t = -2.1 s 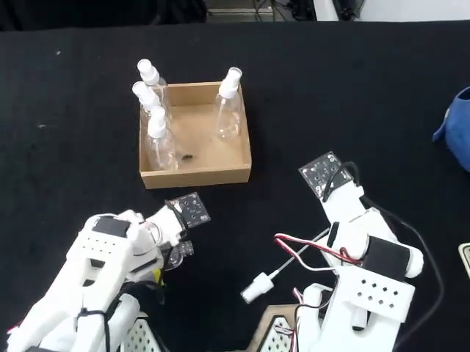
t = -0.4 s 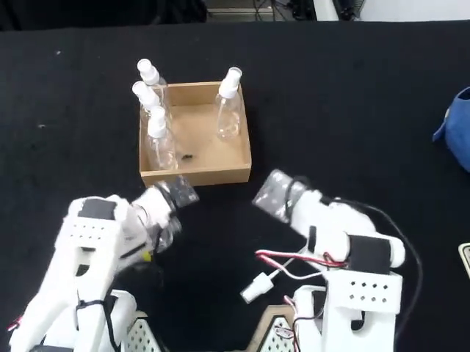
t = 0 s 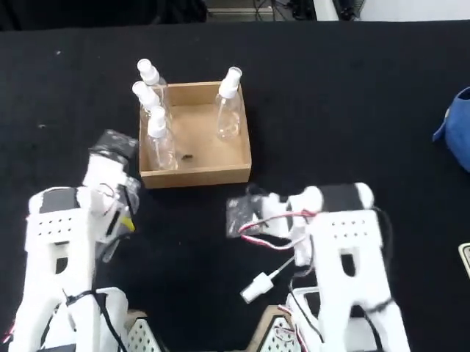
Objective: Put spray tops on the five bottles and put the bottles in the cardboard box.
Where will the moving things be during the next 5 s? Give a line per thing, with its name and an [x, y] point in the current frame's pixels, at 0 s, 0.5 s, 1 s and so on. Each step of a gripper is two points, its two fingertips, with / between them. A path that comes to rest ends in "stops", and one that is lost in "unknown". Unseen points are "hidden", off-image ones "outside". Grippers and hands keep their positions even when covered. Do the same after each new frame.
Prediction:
clear plastic bottle: [119, 221] [105, 210] [105, 210] [105, 210] [105, 210] [130, 204] [186, 203] [192, 189] [197, 178] stops
white spray top with tube: [273, 275] hidden [273, 275] [275, 272] [282, 259] [301, 176] [311, 117] [264, 81] [246, 68] [228, 64] [233, 65]
left gripper: [105, 214]/[134, 229] [90, 208]/[124, 212] [90, 208]/[124, 212] [90, 207]/[124, 212] [90, 207]/[124, 211] [124, 191]/[159, 202] [170, 192]/[205, 216] [180, 177]/[218, 199] [185, 163]/[224, 182] [185, 159]/[225, 179] [186, 158]/[225, 177]
right gripper: [275, 260]/[283, 238] [258, 290]/[255, 264] [269, 295]/[253, 276] [265, 287]/[256, 274] [260, 271]/[256, 257] [286, 161]/[300, 155] [297, 92]/[325, 94] [251, 56]/[281, 61] [233, 44]/[263, 50] [214, 42]/[245, 47] [219, 46]/[253, 48]

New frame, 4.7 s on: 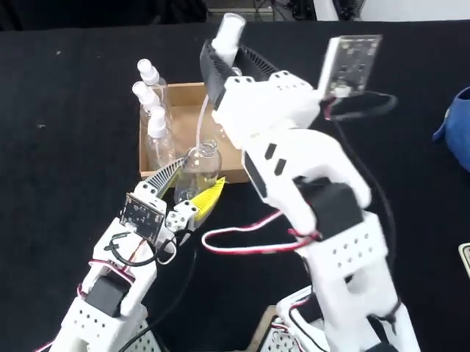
clear plastic bottle: [198, 177] [198, 177] [198, 177] [198, 177] [198, 177] [198, 177] [198, 177] [198, 177] [207, 181] [215, 185] [221, 191]
white spray top with tube: [220, 62] [242, 67] [235, 72] [237, 72] [238, 70] [225, 97] [208, 146] [207, 152] [219, 153] [229, 158] [237, 165]
left gripper: [186, 158]/[225, 177] [186, 158]/[225, 177] [186, 158]/[225, 177] [186, 158]/[225, 177] [186, 158]/[225, 177] [186, 158]/[225, 177] [186, 157]/[225, 177] [186, 158]/[226, 179] [195, 162]/[236, 184] [203, 166]/[243, 190] [212, 171]/[250, 197]
right gripper: [207, 41]/[237, 45] [226, 50]/[263, 50] [220, 54]/[254, 55] [222, 54]/[255, 55] [223, 53]/[257, 54] [210, 83]/[242, 81] [188, 131]/[221, 119] [203, 160]/[240, 137] [203, 182]/[256, 152] [202, 187]/[258, 155] [209, 193]/[258, 164]

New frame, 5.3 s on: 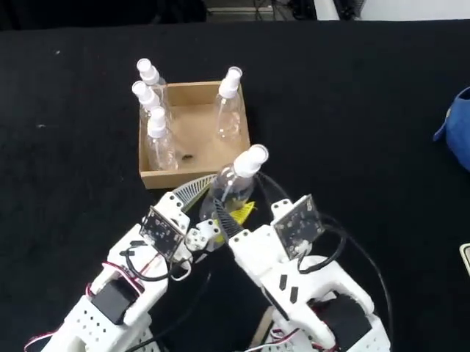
clear plastic bottle: [225, 195] [225, 193] [225, 194] [227, 196] [226, 194] [224, 193] [232, 186] [236, 167] [234, 149] [230, 136] [229, 136]
white spray top with tube: [242, 170] [240, 168] [239, 169] [243, 172] [245, 169] [242, 168] [249, 163] [258, 148] [253, 128] [242, 114] [239, 114]
left gripper: [217, 175]/[255, 202] [215, 173]/[253, 200] [215, 173]/[253, 200] [218, 175]/[255, 203] [218, 174]/[255, 203] [214, 172]/[253, 200] [211, 172]/[247, 213] [205, 185]/[245, 225] [190, 191]/[224, 217] [177, 191]/[201, 203] [175, 190]/[199, 202]
right gripper: [214, 198]/[257, 172] [211, 194]/[254, 167] [211, 193]/[254, 166] [208, 192]/[260, 164] [210, 188]/[258, 167] [207, 186]/[255, 165] [216, 179]/[262, 160] [221, 157]/[268, 146] [219, 137]/[264, 129] [215, 127]/[256, 118] [214, 129]/[253, 118]

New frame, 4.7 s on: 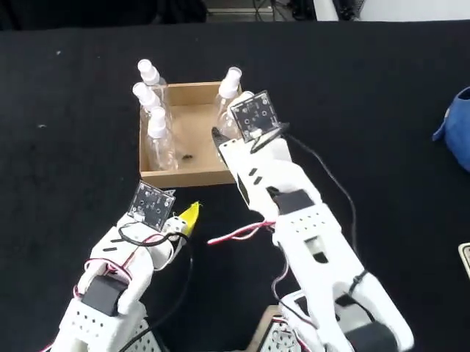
clear plastic bottle: [229, 135] [229, 136] [230, 140] [231, 144] [232, 145] [233, 147] stops
white spray top with tube: [239, 113] [239, 115] [239, 120] [239, 124] [240, 125] [241, 127] [244, 133] [243, 133] [241, 132] [236, 133] [236, 133]
right gripper: [214, 128]/[253, 117] [214, 131]/[253, 119] [214, 137]/[253, 125] [214, 144]/[253, 130] [216, 145]/[255, 131] [218, 146]/[258, 132] [219, 153]/[268, 135] [218, 153]/[278, 135] [217, 153]/[282, 133] [217, 149]/[283, 129] [218, 138]/[289, 118]

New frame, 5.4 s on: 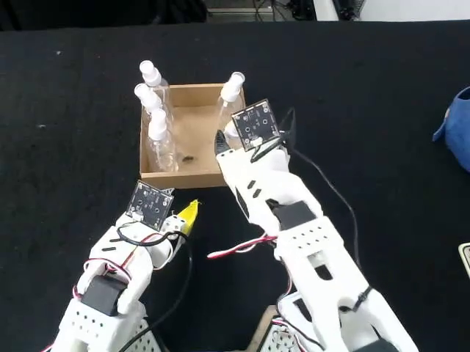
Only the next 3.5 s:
left gripper: [175, 188]/[198, 199] [174, 190]/[197, 201] [164, 197]/[185, 208] [140, 211]/[159, 219] [116, 225]/[133, 230] [108, 233]/[124, 236] [112, 235]/[127, 238] [115, 238]/[130, 241]
right gripper: [219, 130]/[293, 109] [234, 98]/[307, 81] [267, 106]/[323, 98] [286, 157]/[324, 152] [305, 208]/[325, 206] [306, 230]/[319, 228] [297, 232]/[309, 229] [287, 234]/[299, 229]

